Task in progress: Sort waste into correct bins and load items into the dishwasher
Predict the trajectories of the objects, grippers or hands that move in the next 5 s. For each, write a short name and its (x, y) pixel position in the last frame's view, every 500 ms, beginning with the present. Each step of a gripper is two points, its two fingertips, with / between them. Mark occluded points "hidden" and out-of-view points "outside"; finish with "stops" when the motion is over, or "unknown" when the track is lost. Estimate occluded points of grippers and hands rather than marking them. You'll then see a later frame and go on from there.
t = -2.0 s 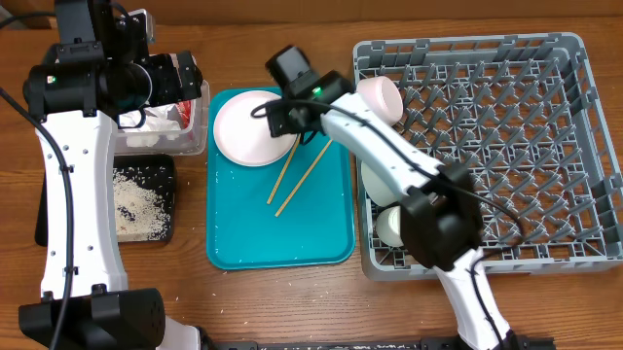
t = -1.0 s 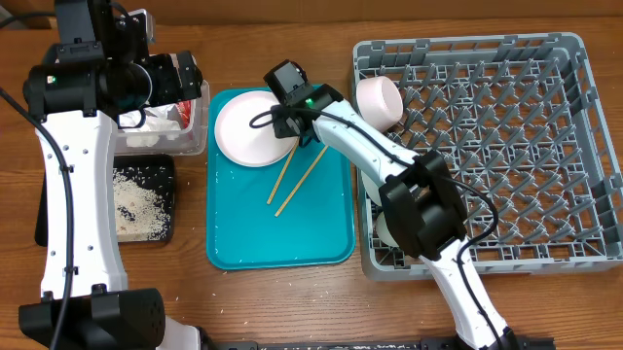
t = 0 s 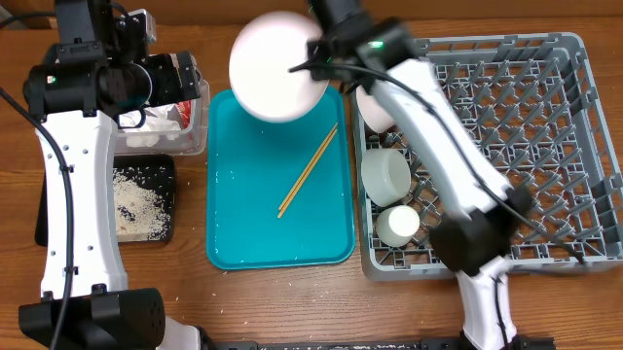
pink plate: (279, 66) (352, 64) (425, 62) (445, 71) (437, 78) stops
robot's right gripper: (336, 51)/(336, 51) (469, 22)/(470, 22) (494, 47)/(494, 47) (481, 60)/(481, 60) (443, 74)/(482, 66) (333, 59)/(366, 55) (295, 146)/(319, 149) (297, 151)/(320, 155) (307, 155)/(317, 156) (296, 142)/(317, 143) (296, 149)/(317, 151)

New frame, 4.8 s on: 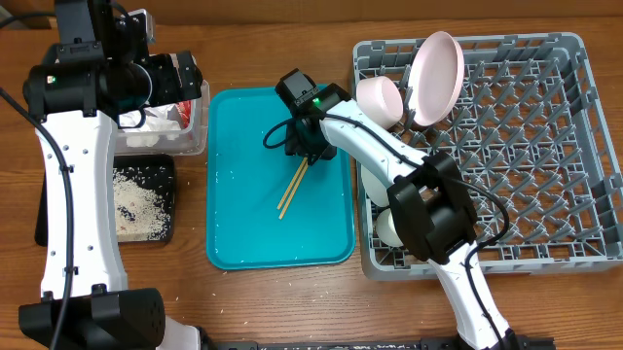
wooden chopstick: (303, 162) (303, 162) (303, 162) (303, 162) (344, 125) (419, 111) (465, 165) (448, 194) (436, 199) stops
wooden chopstick: (304, 171) (304, 171) (305, 171) (323, 185) (334, 193) (334, 193) (334, 193) (334, 193) (332, 194) (328, 195) (323, 196)
robot's right gripper: (297, 150)/(318, 152) (296, 149)/(316, 150) (293, 145)/(314, 147) (304, 153)/(304, 153) (308, 105)/(308, 105) (453, 41)/(453, 41) (459, 150)/(459, 150) (434, 165)/(457, 159) (314, 133)/(332, 131) (321, 168)/(341, 168) (324, 172)/(325, 172)

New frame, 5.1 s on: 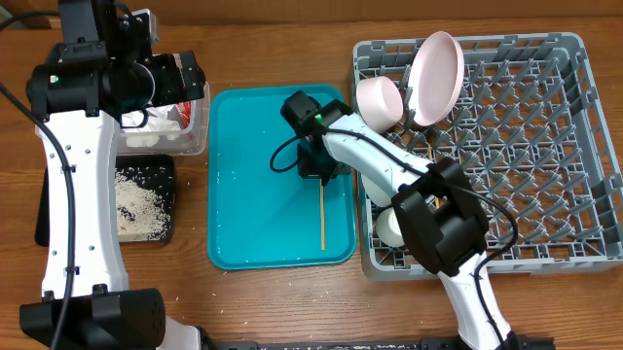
wooden chopstick: (322, 196) (351, 118) (419, 147) (441, 190) (439, 205) stops
robot's left gripper: (153, 89)/(203, 77) (153, 89)/(203, 77) (153, 89)/(203, 77) (153, 89)/(203, 77) (153, 89)/(203, 77) (153, 89)/(203, 77) (153, 89)/(203, 77) (153, 89)/(203, 77) (153, 89)/(204, 77) (153, 89)/(204, 77) (146, 78)/(198, 68)
robot's right gripper: (323, 174)/(324, 174) (335, 83)/(335, 83) (434, 104)/(434, 104) (438, 163)/(438, 163) (426, 159)/(452, 154) (392, 102)/(450, 102) (453, 40)/(523, 39) (464, 147)/(521, 145) (452, 192)/(505, 186) (448, 198)/(499, 193) (448, 198)/(499, 193)

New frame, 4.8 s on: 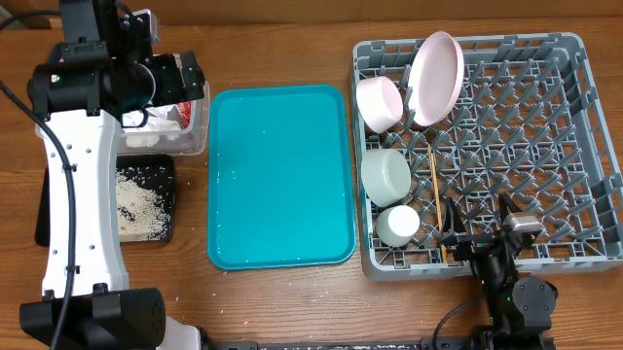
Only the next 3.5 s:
robot's left gripper: (151, 89)/(202, 77) (144, 109)/(201, 107) (167, 201)/(218, 199) (165, 207)/(217, 205) stops

